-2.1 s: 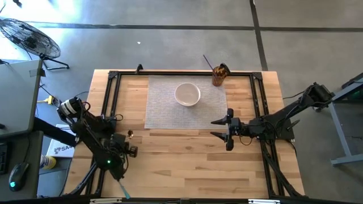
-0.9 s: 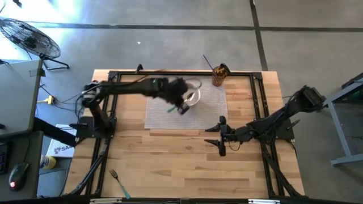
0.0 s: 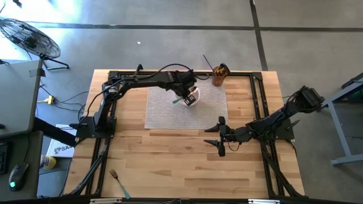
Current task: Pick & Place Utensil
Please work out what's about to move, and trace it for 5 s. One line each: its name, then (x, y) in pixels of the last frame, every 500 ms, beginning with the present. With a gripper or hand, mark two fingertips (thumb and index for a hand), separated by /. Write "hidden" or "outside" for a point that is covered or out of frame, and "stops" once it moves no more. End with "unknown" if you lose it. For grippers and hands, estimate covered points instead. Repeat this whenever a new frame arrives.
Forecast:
robot's left gripper: (187, 94)/(187, 94) (188, 94)/(188, 94) (188, 94)/(188, 94) (188, 96)/(188, 96) (187, 94)/(189, 96) (180, 101)/(182, 104) (157, 147)/(159, 151) (126, 181)/(129, 184) (123, 185)/(128, 188) (115, 184)/(124, 185) (119, 182)/(126, 183)
robot's right gripper: (204, 140)/(204, 132) (204, 140)/(204, 132) (204, 140)/(204, 132) (204, 140)/(204, 132) (204, 140)/(204, 132) (204, 140)/(204, 132) (204, 141)/(204, 132) (204, 138)/(205, 129) (202, 132)/(203, 123) (200, 125)/(200, 116) (199, 126)/(200, 117)

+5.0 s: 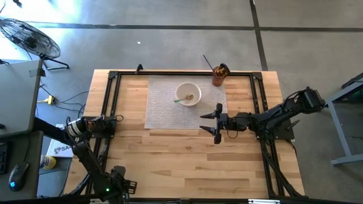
blue-handled fork: hidden hidden hidden hidden hidden hidden (172, 132) (176, 111) (183, 90) (185, 87) (182, 92)
robot's left gripper: (119, 182)/(126, 183) (128, 177)/(130, 178) (133, 168)/(134, 169) (130, 168)/(133, 170) (133, 168)/(133, 168) (142, 160)/(142, 160) (168, 139)/(168, 139) (182, 107)/(182, 107) (185, 88)/(185, 88) (186, 86)/(186, 86) (183, 91)/(183, 91)
robot's right gripper: (199, 126)/(200, 117) (199, 126)/(200, 118) (200, 129)/(200, 120) (200, 131)/(200, 123) stops

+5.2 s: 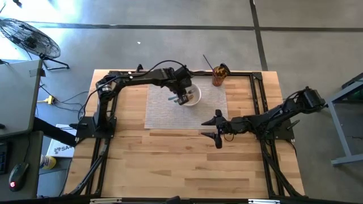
robot's left gripper: (185, 93)/(185, 93) (188, 91)/(188, 91) (188, 91)/(188, 92) (188, 90)/(189, 92) (182, 85)/(183, 86) (165, 95)/(166, 97) (146, 100)/(146, 102) (139, 105)/(139, 107) (139, 108)/(140, 109) (141, 108)/(141, 110) (144, 106)/(144, 108)
robot's right gripper: (201, 133)/(201, 125) (201, 133)/(201, 125) (201, 133)/(201, 125) (201, 133)/(201, 125) (202, 137)/(202, 129) (203, 141)/(203, 133) (205, 126)/(205, 124) (219, 118)/(219, 118) (224, 124)/(224, 124) (225, 127)/(225, 127) (224, 124)/(224, 124)

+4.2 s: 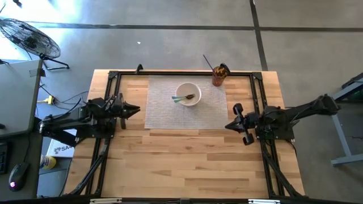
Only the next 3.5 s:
human hand: outside outside outside outside outside outside (26, 184)/(13, 169) (29, 181)/(23, 168)
robot's right gripper: (225, 127)/(225, 127) (226, 127)/(226, 127) (224, 120)/(224, 120) (223, 114)/(223, 114) (224, 109)/(224, 109) stops

